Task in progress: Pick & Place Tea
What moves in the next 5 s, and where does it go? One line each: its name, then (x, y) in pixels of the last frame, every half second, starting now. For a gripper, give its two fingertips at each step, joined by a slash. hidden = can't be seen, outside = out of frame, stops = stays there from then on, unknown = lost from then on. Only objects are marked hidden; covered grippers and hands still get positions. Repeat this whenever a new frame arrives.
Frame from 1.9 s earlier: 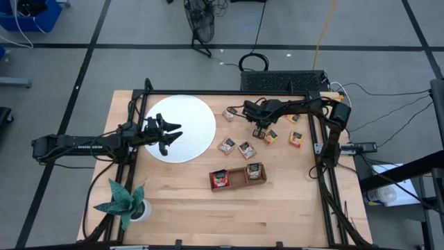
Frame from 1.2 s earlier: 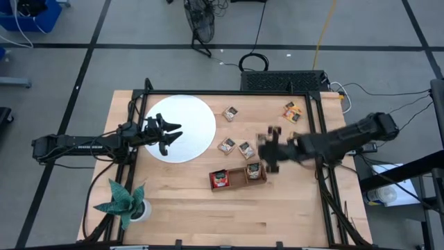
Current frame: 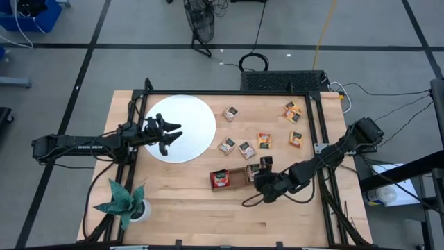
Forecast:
robot's right gripper: (254, 180)/(254, 176) (255, 181)/(255, 181) (257, 180)/(257, 180) (258, 182)/(258, 182) (255, 173)/(255, 173) (253, 172)/(253, 172) (251, 174)/(251, 174) (244, 146)/(244, 146) (223, 115)/(226, 106) (224, 119)/(227, 111) (231, 119)/(232, 115)

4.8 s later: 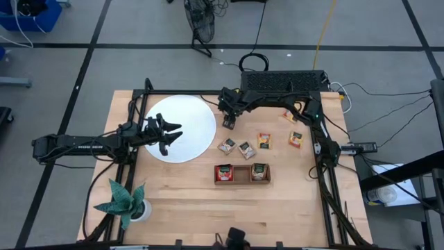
grey tea bag: hidden hidden (246, 131) (255, 147) (261, 161) (260, 167) (259, 171) (259, 172) hidden hidden hidden
robot's right gripper: (227, 118)/(229, 111) (232, 114)/(232, 114) (241, 123)/(241, 123) (262, 162)/(262, 162) (266, 168)/(266, 168) (263, 173)/(263, 170) (262, 176)/(262, 174) (261, 179)/(261, 179) (260, 180)/(260, 180) (259, 178)/(259, 178) (256, 179)/(256, 179)

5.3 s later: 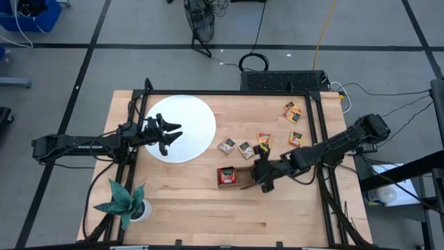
grey tea bag: (247, 150) (247, 150) (247, 150) (247, 150) (246, 149) hidden hidden hidden hidden (262, 138) (264, 169)
robot's right gripper: (248, 168)/(248, 168) (242, 140)/(242, 139) (245, 153)/(241, 145) (248, 152)/(245, 144) (249, 150)/(248, 144) (254, 130)/(254, 130) (255, 135)/(254, 129) (255, 139)/(254, 133) (252, 132)/(252, 132) (257, 144)/(257, 144) (260, 176)/(260, 176)

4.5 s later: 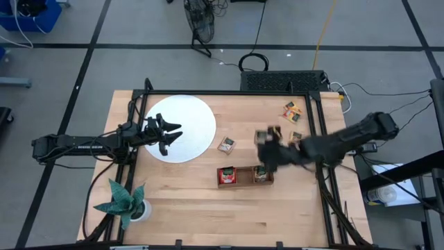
grey tea bag: (262, 138) (264, 169) (263, 171) (263, 172) (262, 172) hidden hidden hidden hidden (264, 175) (264, 175)
robot's right gripper: (257, 144)/(257, 144) (260, 176)/(260, 176) (259, 177)/(259, 176) (257, 177)/(257, 173) (257, 176)/(257, 175) (260, 179)/(260, 179) (261, 178)/(261, 178) (259, 179)/(259, 179) (239, 167)/(239, 164) (240, 153)/(240, 146) (254, 147)/(255, 141)

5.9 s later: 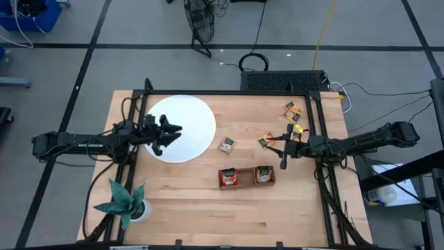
grey tea bag: (227, 146) (227, 146) hidden hidden hidden hidden hidden (249, 141) (249, 149) (253, 161) (265, 171)
robot's left gripper: (183, 128)/(182, 134) (214, 140)/(218, 145) (226, 141)/(230, 146) (222, 146)/(226, 151) (227, 147)/(227, 147) (240, 129)/(240, 129) (245, 132)/(245, 132) (247, 135)/(247, 135) (246, 137)/(247, 139) (236, 138)/(236, 139) (228, 131)/(229, 133)
robot's right gripper: (265, 145)/(266, 139) (265, 144)/(266, 137) (265, 145)/(266, 138) (265, 145)/(266, 139) (265, 145)/(266, 139) (262, 142)/(263, 136) (255, 140)/(256, 135) (248, 143)/(248, 137) (248, 137)/(248, 137) (259, 158)/(259, 158) (266, 177)/(266, 177)

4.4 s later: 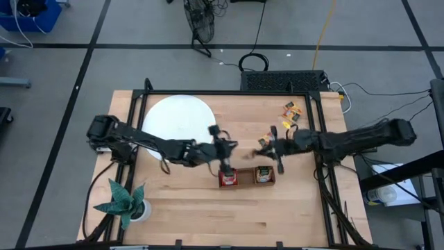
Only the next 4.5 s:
grey tea bag: (250, 155) (263, 169) (266, 174) (264, 175) stops
robot's left gripper: (240, 141)/(241, 143) (228, 132)/(228, 132) (228, 133)/(229, 134) (228, 133)/(228, 133) (228, 132)/(229, 134) (228, 132)/(229, 135) (227, 134)/(228, 136) stops
robot's right gripper: (255, 153)/(255, 153) (267, 176)/(267, 176) (268, 176)/(268, 176) (268, 181)/(268, 181) (266, 182)/(266, 181) (265, 170)/(264, 164) (280, 136)/(282, 131) (282, 143)/(288, 139) (289, 145)/(295, 140) (293, 146)/(293, 145)

